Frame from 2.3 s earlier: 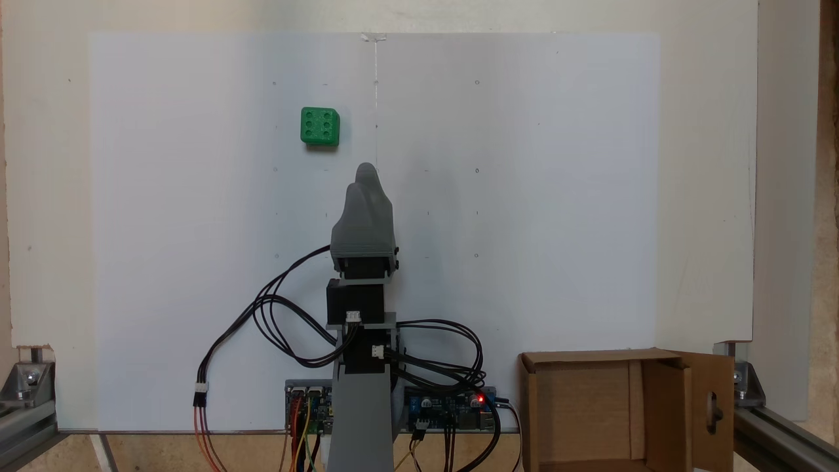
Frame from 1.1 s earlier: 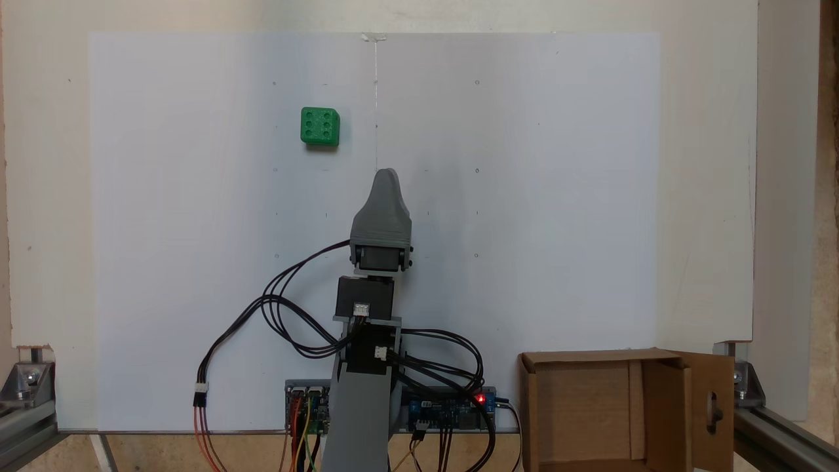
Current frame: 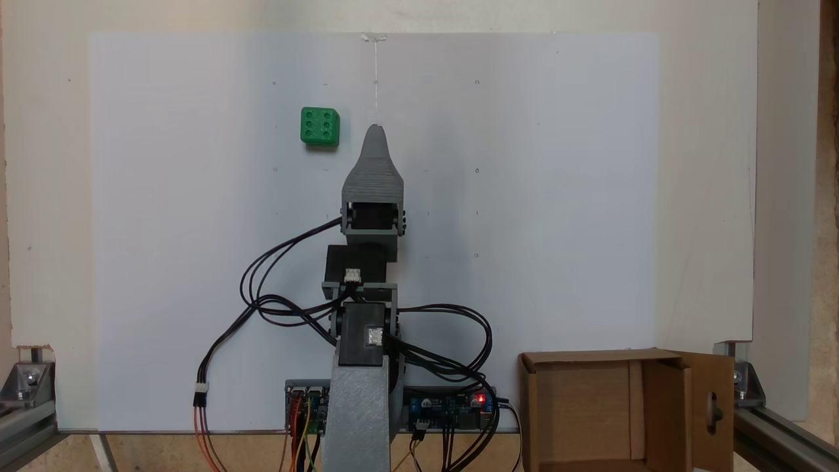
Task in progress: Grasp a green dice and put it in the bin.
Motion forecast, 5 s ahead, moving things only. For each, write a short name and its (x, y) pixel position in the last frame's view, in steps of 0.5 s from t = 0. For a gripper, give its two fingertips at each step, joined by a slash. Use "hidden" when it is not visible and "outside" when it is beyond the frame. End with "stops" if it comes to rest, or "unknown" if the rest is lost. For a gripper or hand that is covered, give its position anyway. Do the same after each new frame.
gripper: (374, 121)/(373, 151) (372, 124)/(364, 170) (366, 82)/(357, 141) (332, 72)/(330, 134) (300, 79)/(298, 140) (298, 68)/(293, 127) (321, 81)/(312, 138) (320, 76)/(311, 132) (323, 77)/(314, 132) (315, 80)/(308, 133) (316, 80)/(309, 132)

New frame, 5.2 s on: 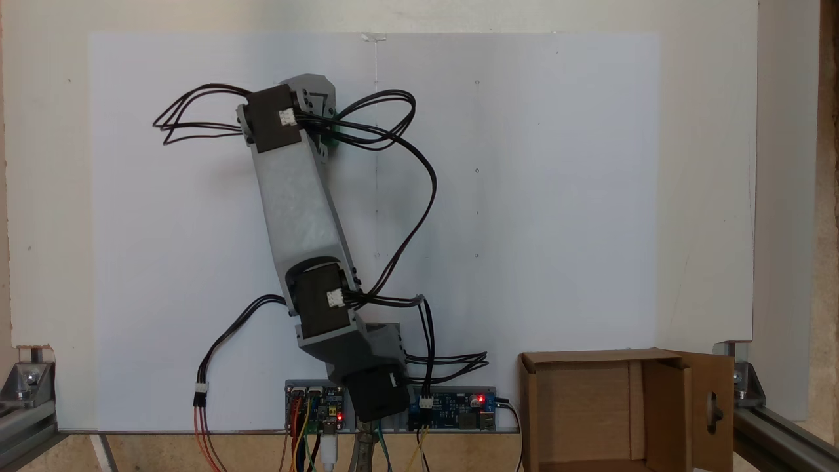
green dice: (320, 127) (320, 127) (325, 130) (325, 131) hidden hidden hidden (586, 287) (617, 364) (612, 431) (593, 431)
gripper: (317, 79)/(310, 130) (321, 80)/(314, 131) (332, 82)/(322, 131) (331, 95)/(324, 133) (328, 107)/(323, 131) (335, 96)/(328, 124) (377, 121)/(364, 148) (570, 201)/(543, 218) (687, 386)/(654, 387) (654, 438)/(625, 436) (736, 448)/(680, 440)

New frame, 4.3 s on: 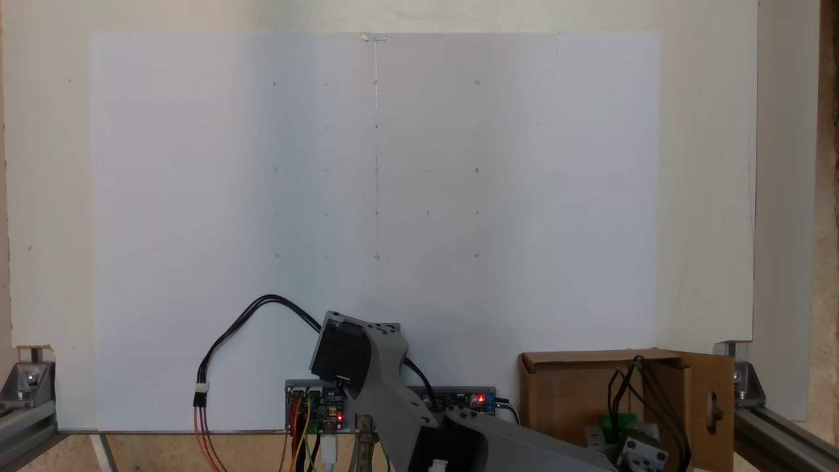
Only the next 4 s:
green dice: (620, 431) (600, 431) (593, 433) stops
gripper: (666, 443)/(636, 441) (686, 443)/(635, 440) (825, 366)/(750, 352) (530, 27)/(499, 79) (380, 101)/(378, 143) (372, 124)/(373, 149) (368, 158)/(370, 163) (367, 184)/(370, 179) (367, 184)/(369, 179)

